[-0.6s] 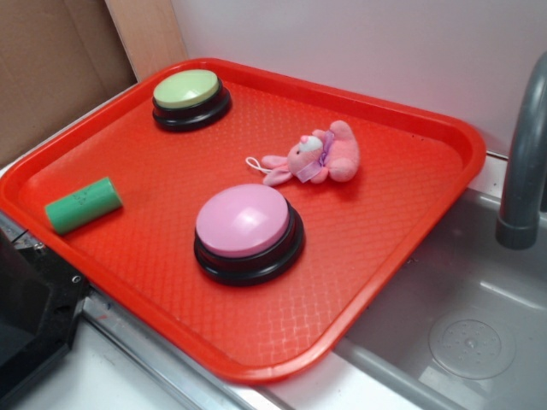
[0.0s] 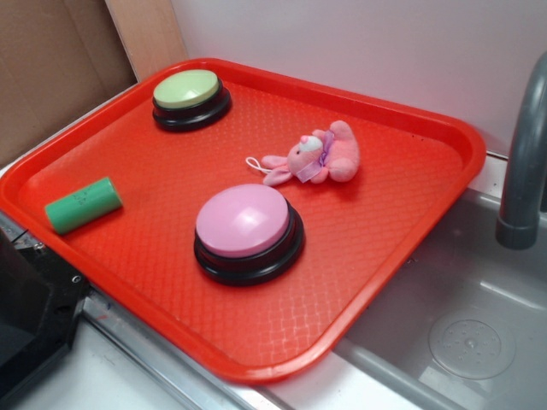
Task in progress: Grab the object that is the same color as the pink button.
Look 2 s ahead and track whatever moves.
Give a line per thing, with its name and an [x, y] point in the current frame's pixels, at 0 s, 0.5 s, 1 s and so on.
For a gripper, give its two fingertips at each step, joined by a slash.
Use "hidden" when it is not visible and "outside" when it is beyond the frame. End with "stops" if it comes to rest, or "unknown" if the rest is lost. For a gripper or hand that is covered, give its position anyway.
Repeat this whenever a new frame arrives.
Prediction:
pink plush bunny: [316, 157] [316, 157] [316, 157] [308, 153] [301, 148]
black robot gripper: outside [196, 56]/[172, 34] [319, 128]/[283, 85] [319, 148]/[291, 113] [319, 168]/[299, 141]

